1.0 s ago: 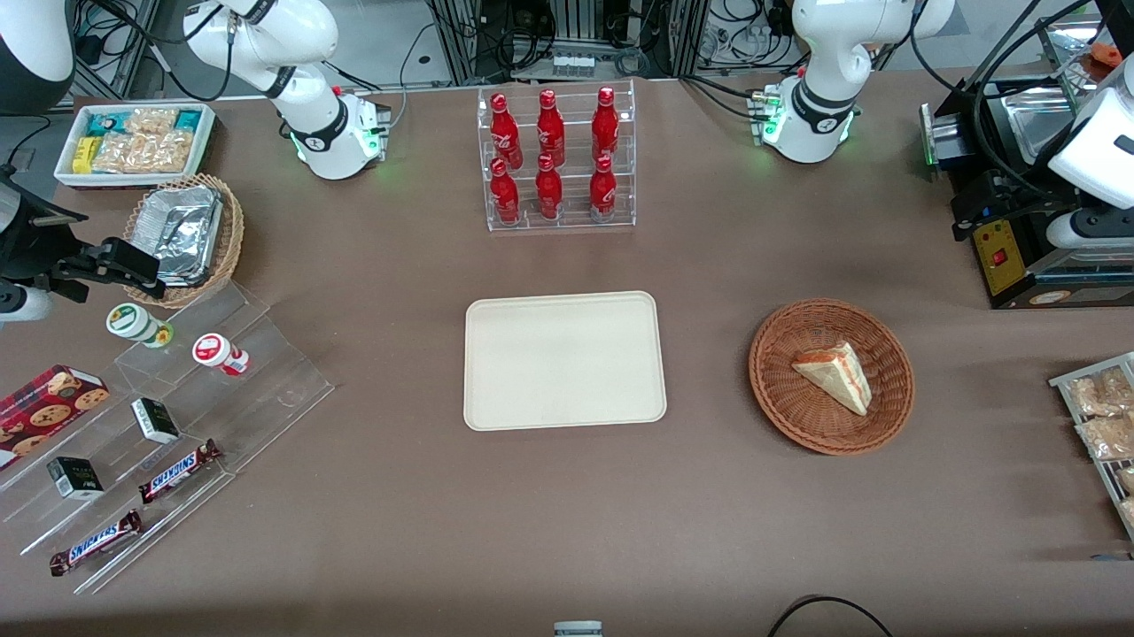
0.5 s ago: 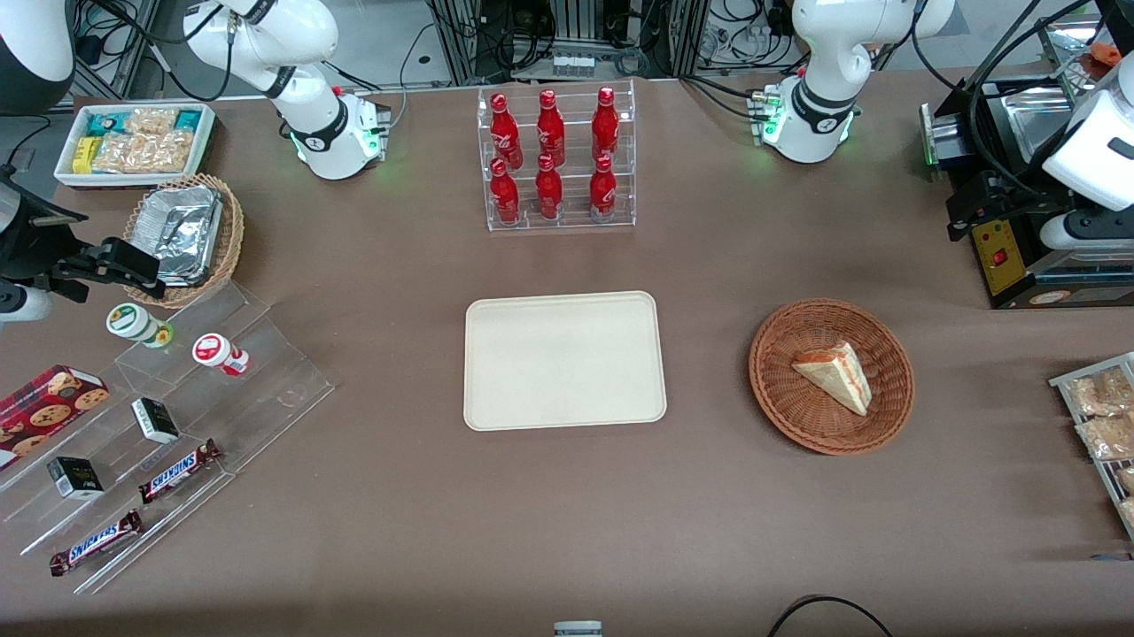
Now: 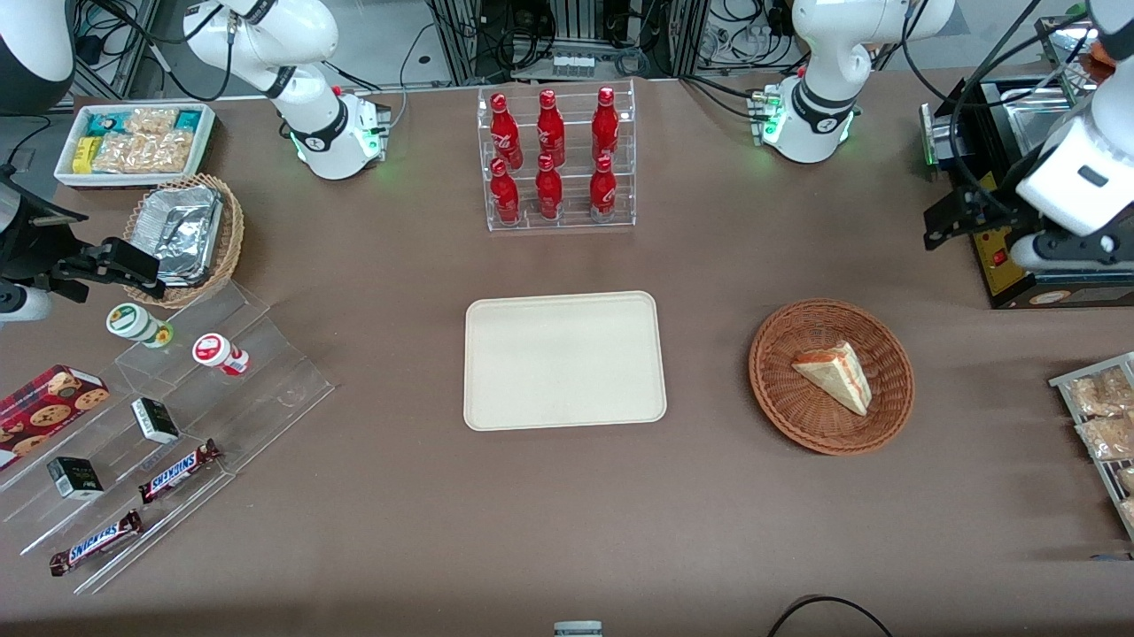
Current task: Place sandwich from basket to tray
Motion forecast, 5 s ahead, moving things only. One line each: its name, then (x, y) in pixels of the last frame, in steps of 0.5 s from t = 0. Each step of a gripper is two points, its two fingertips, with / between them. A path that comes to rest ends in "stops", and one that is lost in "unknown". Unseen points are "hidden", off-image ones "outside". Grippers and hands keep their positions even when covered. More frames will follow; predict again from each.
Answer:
triangular sandwich: (836, 375) (836, 375) (836, 375) (836, 375) (836, 375) (836, 375) (836, 375) (836, 375) (837, 374) (840, 370) (805, 368)
gripper: (930, 243)/(1004, 244) (900, 321)/(967, 320) (869, 363)/(926, 348) (849, 371)/(893, 344) (839, 370)/(876, 340) (837, 367)/(869, 334) (833, 371)/(863, 338) (828, 379)/(856, 346) (824, 382)/(851, 349) (830, 372)/(841, 359) (824, 354)/(834, 345)

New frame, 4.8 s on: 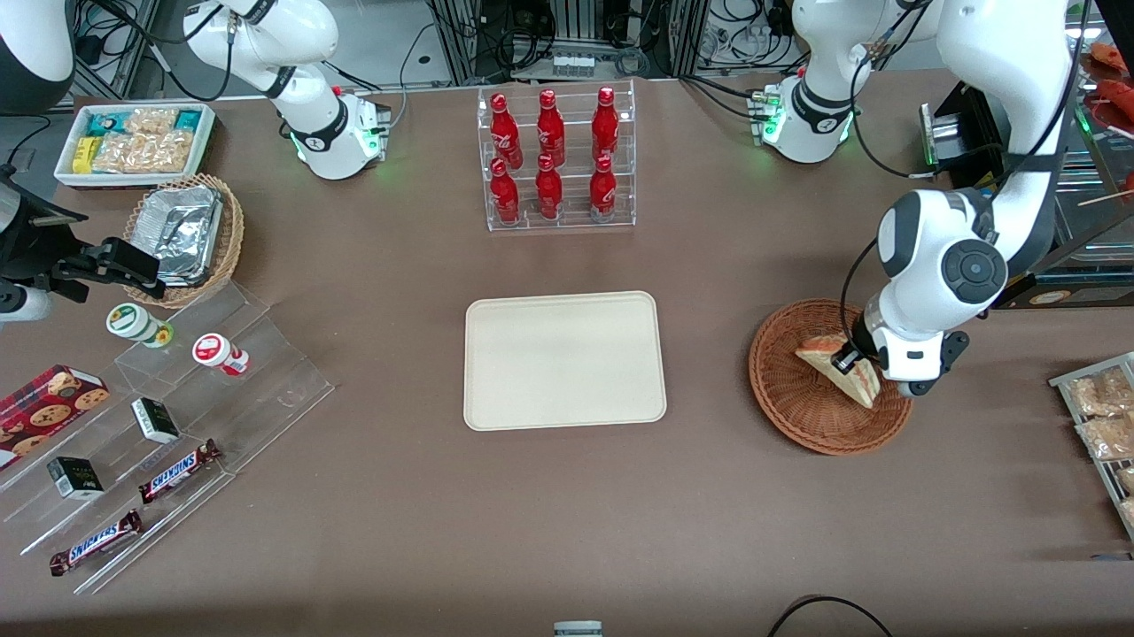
triangular sandwich: (842, 368) (762, 368) (690, 366) (639, 358) (588, 350) (573, 347) (568, 346) stops
gripper: (837, 361)/(846, 350) (778, 348)/(791, 339) (666, 340)/(675, 337) (601, 337)/(609, 335) (575, 330)/(583, 330) (568, 327)/(576, 327) (560, 328)/(568, 328) (543, 329)/(581, 329) (561, 330)/(613, 324) (668, 329)/(727, 313) (795, 321)/(861, 309)

